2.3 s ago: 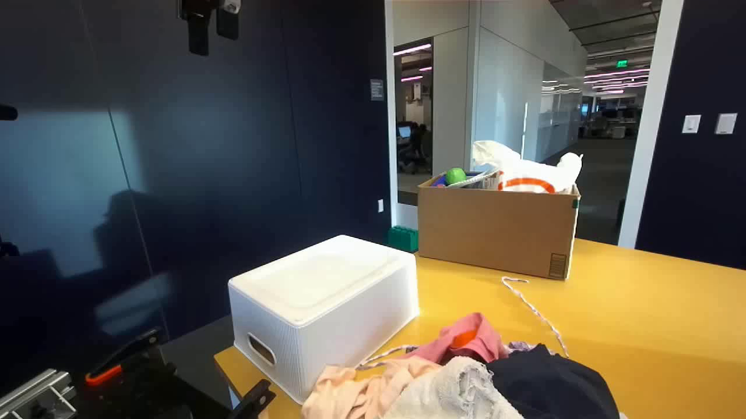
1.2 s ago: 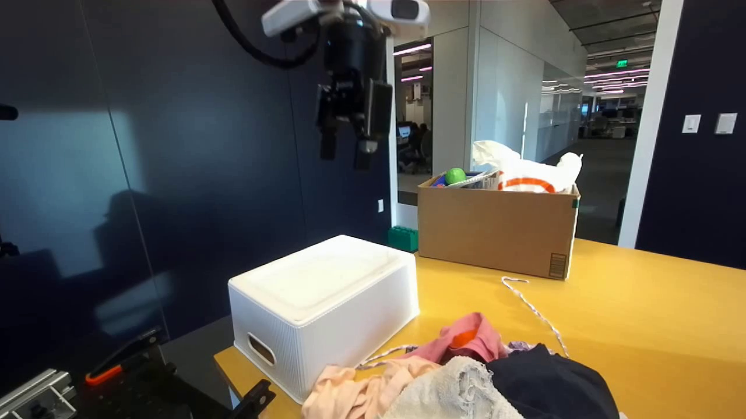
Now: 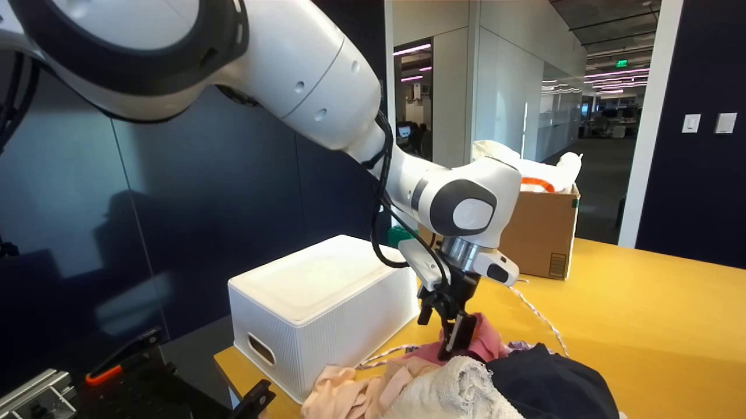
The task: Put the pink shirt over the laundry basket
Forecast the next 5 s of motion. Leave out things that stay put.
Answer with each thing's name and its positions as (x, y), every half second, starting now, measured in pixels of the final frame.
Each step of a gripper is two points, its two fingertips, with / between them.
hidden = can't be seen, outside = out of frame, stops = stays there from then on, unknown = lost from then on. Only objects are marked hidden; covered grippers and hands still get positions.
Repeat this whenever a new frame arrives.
pink shirt: (458, 347) (458, 347) (459, 347) (459, 347) (466, 322) (453, 269) (409, 207) (350, 192) (306, 208) (329, 234) (330, 262)
gripper: (442, 359)/(422, 327) (447, 357)/(433, 327) (444, 375)/(437, 347) (454, 366)/(453, 353) (465, 324)/(465, 322) (481, 235)/(480, 234) (429, 169)/(428, 168) (336, 161)/(335, 161) (302, 184)/(301, 183) (336, 212)/(334, 212) (335, 242)/(332, 240)

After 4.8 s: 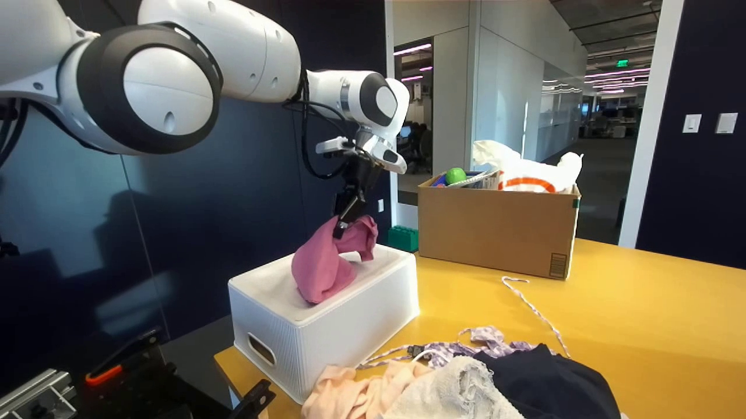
pink shirt: (329, 260) (331, 265) (331, 265) (331, 265) (331, 265) (331, 266) (329, 269) (330, 269) (342, 260) (356, 248) (344, 234)
gripper: (337, 237)/(335, 237) (340, 233)/(332, 228) (376, 213)/(362, 203) (390, 215)/(376, 203) (379, 230)/(367, 218) (365, 250)/(357, 238) (352, 263)/(349, 253) (357, 266)/(357, 261) (365, 248)/(365, 248) (387, 225)/(388, 224) (372, 201)/(373, 202)

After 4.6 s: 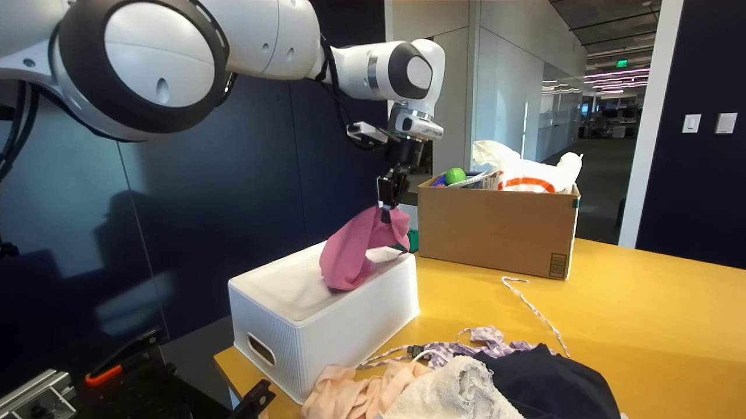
pink shirt: (359, 246) (341, 231) (322, 216) (298, 231) (270, 268) (288, 268) (306, 268) (320, 267) (327, 265) (333, 264) (336, 263)
gripper: (387, 223)/(388, 223) (368, 191)/(370, 191) (329, 150)/(331, 152) (286, 175)/(287, 176) (283, 217)/(284, 219) (323, 214)/(324, 215) (338, 241)/(339, 242) (354, 236)/(355, 236) (355, 221)/(359, 222) (351, 208)/(355, 210) (356, 206)/(362, 209)

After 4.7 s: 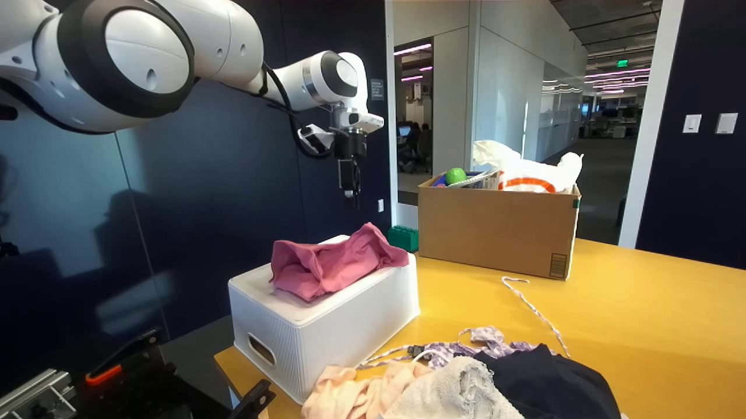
gripper: (351, 208)/(355, 210) (364, 208)/(370, 210) (367, 216)/(369, 214) (354, 231)/(354, 227) (354, 230)/(354, 226) (327, 205)/(329, 203) (307, 187)/(307, 188) (291, 202)/(279, 202) (259, 230)/(246, 227) (270, 227)/(258, 223) (295, 221)/(278, 217)

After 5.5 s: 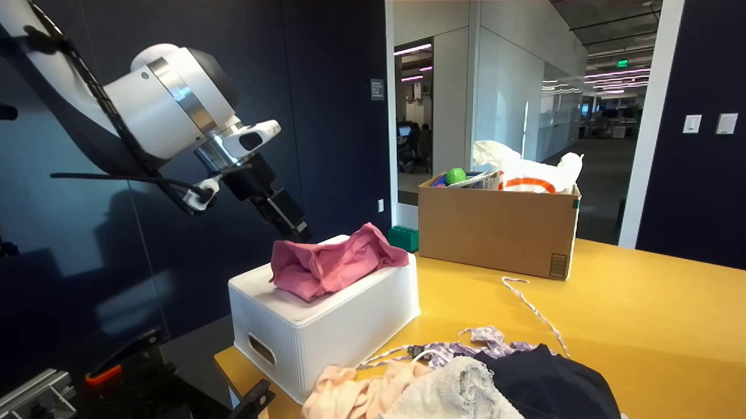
pink shirt: (336, 263) (336, 263) (336, 263) (337, 263) (338, 263) (338, 262) (339, 261) (335, 258) (333, 253) (355, 265) (356, 264)
gripper: (310, 238)/(291, 235) (300, 235)/(281, 234) (283, 239)/(269, 238) (293, 255)/(282, 253) (310, 258)/(299, 256) (308, 259)/(298, 257) (303, 262)/(299, 261) (292, 255)/(292, 255) (310, 205)/(310, 205) (337, 168)/(337, 168) (346, 167)/(346, 167)

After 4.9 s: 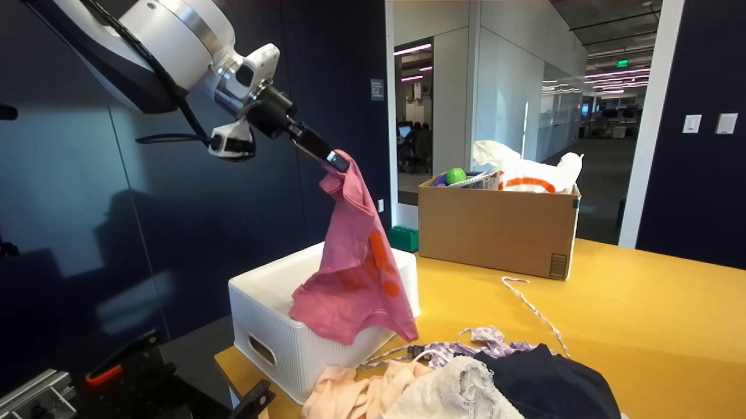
gripper: (348, 166)/(348, 166) (335, 167)/(335, 166) (339, 171)/(339, 171) (314, 192)/(313, 190) (294, 195)/(295, 189) (283, 219)/(291, 205) (263, 223)/(284, 207) (259, 221)/(282, 205) (244, 246)/(272, 230) (270, 240)/(300, 223) (288, 255)/(318, 239)

